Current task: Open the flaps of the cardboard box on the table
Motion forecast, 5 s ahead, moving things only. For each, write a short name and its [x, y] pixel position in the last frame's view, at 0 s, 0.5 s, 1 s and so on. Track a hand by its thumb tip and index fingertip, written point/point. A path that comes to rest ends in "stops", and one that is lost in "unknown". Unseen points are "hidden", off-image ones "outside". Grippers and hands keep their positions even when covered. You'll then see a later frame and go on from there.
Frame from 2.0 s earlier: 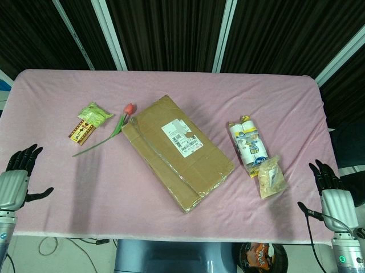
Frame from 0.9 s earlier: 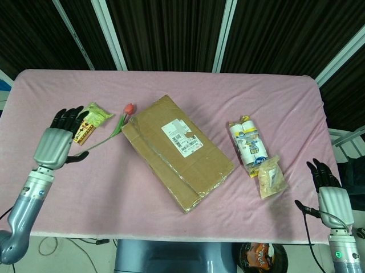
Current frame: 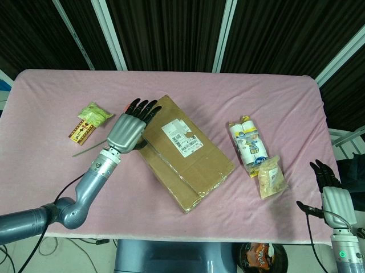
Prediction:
left robot hand: [147, 142]/[161, 107] [153, 125]/[172, 91] [171, 96]/[187, 68] [180, 93]/[196, 62] [152, 117]/[163, 83] [94, 159]/[94, 121] [68, 179]/[63, 140] [64, 180]/[57, 142] [63, 179]/[55, 140] stops
right robot hand: [297, 201]/[310, 163] [296, 202]/[310, 163] [295, 203]/[308, 164] [296, 204]/[311, 165] [297, 204]/[310, 165] [296, 203]/[308, 164] [272, 186]/[283, 144] [230, 172]/[239, 128] [197, 165]/[204, 122] [192, 162]/[199, 121] [185, 166]/[193, 126]

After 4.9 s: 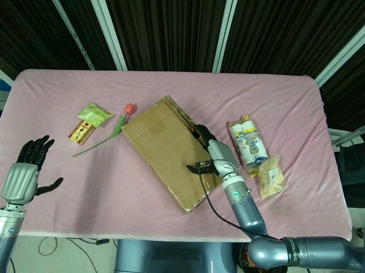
brown cardboard box: [178, 154] [177, 154] [176, 153] [175, 152] [170, 156] [170, 160] stops
left robot hand: [63, 179]/[54, 140] [63, 179]/[54, 140] [63, 179]/[56, 140] [64, 179]/[56, 140] [64, 179]/[56, 140] [64, 179]/[56, 140] [65, 180]/[58, 141] [67, 181]/[63, 143] [92, 170]/[95, 133] [138, 157]/[146, 125] [169, 158]/[174, 131]
right robot hand: [187, 166]/[194, 126] [179, 167]/[187, 126] [169, 168]/[178, 124] [157, 173]/[164, 124] [141, 189]/[143, 138] [142, 197]/[139, 144] [189, 183]/[191, 132] [276, 185]/[284, 142] [299, 192]/[308, 152] [298, 194]/[307, 155] [297, 195]/[308, 155]

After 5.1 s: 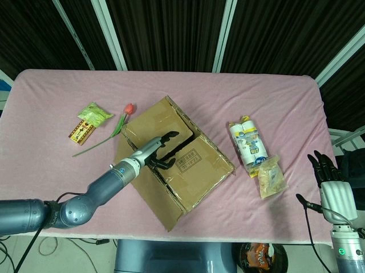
brown cardboard box: [172, 161] [172, 161] [172, 161] [174, 161] [179, 162] [185, 165] [188, 168] [182, 164] [184, 167] stops
cola bottle with blue cap: hidden hidden hidden hidden [173, 148] [184, 145] [180, 146] [172, 150] stops
left robot hand: [175, 159]/[179, 133] [181, 162]/[185, 138] [188, 163]/[197, 137] [208, 180]/[220, 150] [222, 203]/[237, 167] [221, 220]/[236, 174] [215, 229]/[235, 181] [197, 213]/[213, 166] [126, 166]/[130, 123] [63, 168]/[53, 129] [50, 174]/[35, 136]
right robot hand: [297, 195]/[308, 155] [296, 195]/[308, 155] [295, 196]/[308, 155] [296, 195]/[309, 155] [296, 195]/[309, 155] [296, 195]/[309, 155] [296, 194]/[309, 155] [296, 194]/[310, 154] [293, 191]/[305, 149] [264, 179]/[269, 136] [217, 175]/[210, 136]

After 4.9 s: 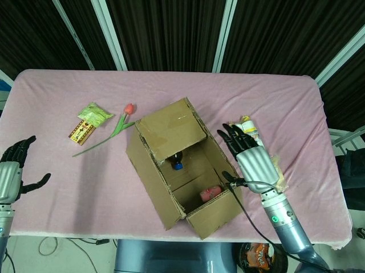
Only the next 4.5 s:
brown cardboard box: [184, 167] [184, 167] [184, 167] [184, 167] [179, 166] [177, 159] [174, 150] [176, 160] [178, 166] [178, 166]
pink cylindrical item: [210, 193] hidden [210, 193] hidden [202, 195] stops
left robot hand: [50, 174]/[35, 136] [50, 173]/[35, 135] [50, 171]/[34, 134] [50, 171]/[35, 135] [52, 172]/[37, 136] [52, 172]/[38, 137] [53, 173]/[39, 139] [54, 177]/[41, 139] [56, 181]/[44, 141] [56, 185]/[47, 144]
right robot hand: [223, 172]/[217, 130] [191, 188]/[181, 159] [182, 188]/[171, 159] [172, 181]/[164, 157] [163, 159]/[154, 131] [156, 131]/[151, 98] [154, 109]/[147, 70] [191, 122]/[184, 81] [240, 152]/[237, 110] [281, 185]/[284, 143]

